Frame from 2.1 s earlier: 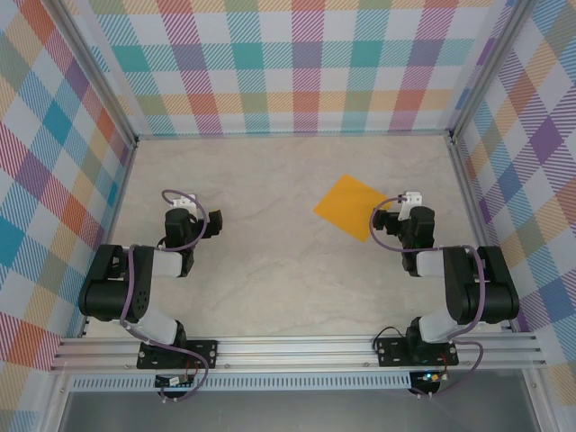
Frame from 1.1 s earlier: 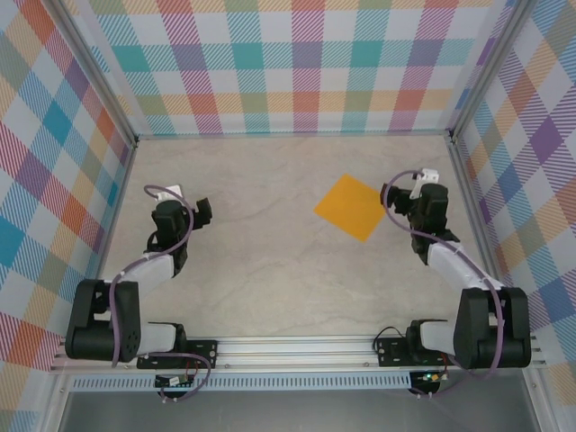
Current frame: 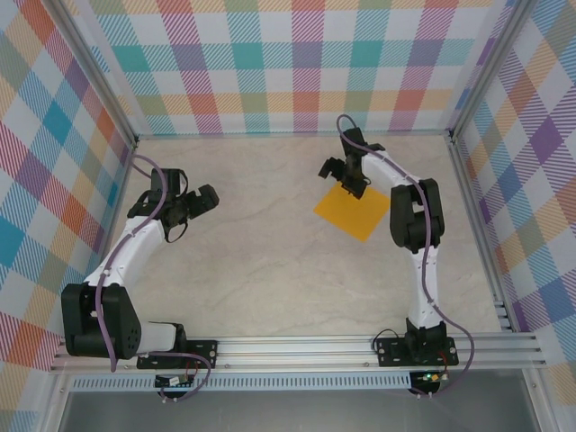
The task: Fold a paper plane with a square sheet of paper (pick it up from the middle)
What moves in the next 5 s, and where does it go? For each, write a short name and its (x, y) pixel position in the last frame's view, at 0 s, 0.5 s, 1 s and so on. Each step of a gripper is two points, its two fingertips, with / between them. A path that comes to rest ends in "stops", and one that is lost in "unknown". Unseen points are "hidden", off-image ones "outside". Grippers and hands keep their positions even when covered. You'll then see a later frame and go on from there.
orange square paper: (354, 206) (336, 233) (324, 250) (322, 253) (320, 256) (320, 256) (319, 255) (319, 255) (319, 255) (314, 254) (286, 242)
robot's left gripper: (184, 212)/(212, 198) (184, 212)/(212, 198) (185, 213)/(213, 199) (187, 216)/(215, 201) (186, 220)/(214, 205) (186, 221)/(214, 207) (185, 222)/(213, 208) (185, 223)/(213, 209) (185, 223)/(213, 209) (187, 224)/(215, 209) (223, 237)/(236, 227)
robot's right gripper: (324, 178)/(348, 192) (312, 196)/(337, 209) (280, 238)/(309, 245) (305, 243)/(336, 246) (306, 251)/(336, 254) (308, 253)/(334, 254) (307, 252)/(336, 254) (301, 251)/(330, 254) (306, 253)/(330, 255) (307, 252)/(322, 253) (282, 238)/(286, 239)

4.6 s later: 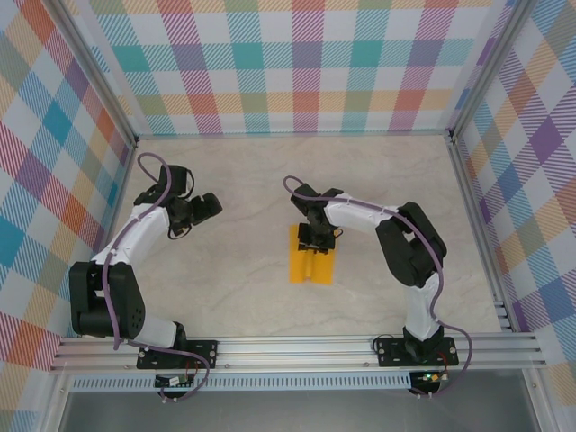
orange square paper: (312, 254) (280, 239) (287, 246) (291, 249) stops
robot's left gripper: (191, 224)/(216, 210) (228, 237)/(240, 227) (258, 237)/(265, 231) (270, 238)/(276, 234) (282, 240)/(284, 239) (283, 243)/(284, 242) (283, 243)/(285, 242) (281, 239)/(285, 237) (277, 233)/(282, 230) (279, 232)/(284, 230) (285, 239)/(288, 238)
robot's right gripper: (305, 251)/(315, 252) (280, 237)/(284, 239) (288, 244)/(293, 246) (295, 248)/(300, 251) (295, 248)/(301, 251) (294, 246)/(305, 250) (298, 246)/(310, 249) stops

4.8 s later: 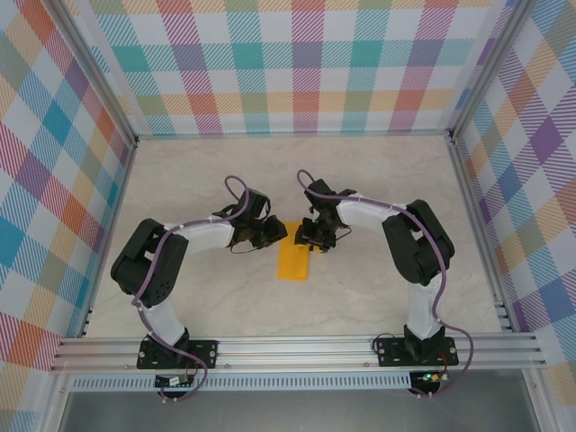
robot's right gripper: (299, 246)/(311, 250) (299, 247)/(311, 250) (299, 247)/(311, 250) (299, 247)/(311, 250) (299, 247)/(311, 251) (300, 242)/(315, 247) (298, 235)/(301, 236) (294, 246)/(297, 247) (298, 252)/(301, 253) (304, 254)/(307, 255) (301, 239)/(303, 240)

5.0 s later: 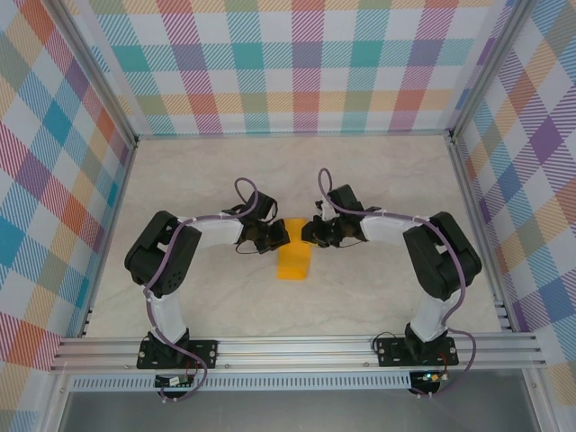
robot's right gripper: (301, 239)/(304, 240) (302, 240)/(303, 241) (304, 230)/(306, 231) (299, 231)/(301, 232) (306, 224)/(307, 225) (308, 213)/(310, 215) (305, 246)/(306, 246) (316, 248)/(317, 249) (301, 257)/(302, 257) (304, 265)/(305, 265) (303, 259)/(304, 260)

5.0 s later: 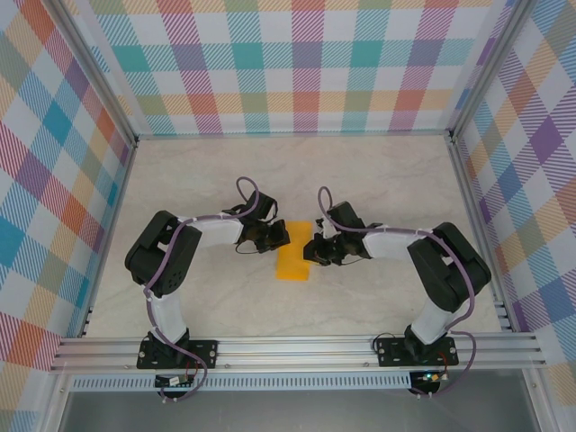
robot's left gripper: (288, 245)/(288, 244) (287, 245)/(288, 244) (288, 245)/(288, 244) (288, 244)/(288, 244) (283, 238)/(285, 237) (271, 240)/(278, 237) (290, 251)/(294, 249) (303, 264)/(303, 263) (306, 265)/(306, 264) (306, 265)/(306, 265) (299, 273)/(299, 273)
robot's right gripper: (302, 259)/(304, 260) (300, 272)/(301, 272) (304, 282)/(305, 282) (299, 248)/(300, 248) (300, 217)/(301, 218) (293, 225)/(294, 225) (320, 227)/(321, 227) (317, 244)/(317, 244) (311, 250)/(311, 250) (310, 254)/(310, 254) (309, 254)/(309, 254)

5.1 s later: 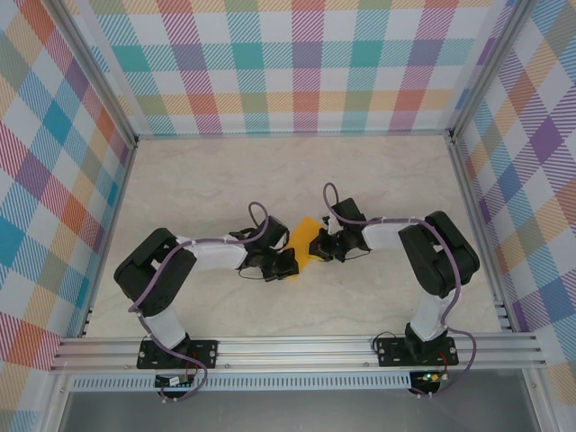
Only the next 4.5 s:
orange square paper: (301, 247) (300, 247) (300, 247) (300, 247) (299, 248) (297, 248) (293, 248) (289, 248) stops
robot's left gripper: (297, 275)/(297, 275) (297, 271)/(297, 271) (298, 269)/(298, 269) (297, 270)/(297, 270) (294, 273)/(294, 273) (271, 250)/(282, 245) (254, 262)/(266, 255) (255, 267)/(267, 259) (257, 269)/(271, 260) (258, 271)/(273, 262)
robot's right gripper: (309, 254)/(309, 254) (308, 254)/(308, 254) (308, 253)/(308, 253) (316, 240)/(316, 240) (332, 223)/(332, 223) (314, 234)/(326, 237) (300, 234)/(311, 236) (284, 229)/(294, 229) (291, 225)/(302, 226) (293, 224)/(304, 226)

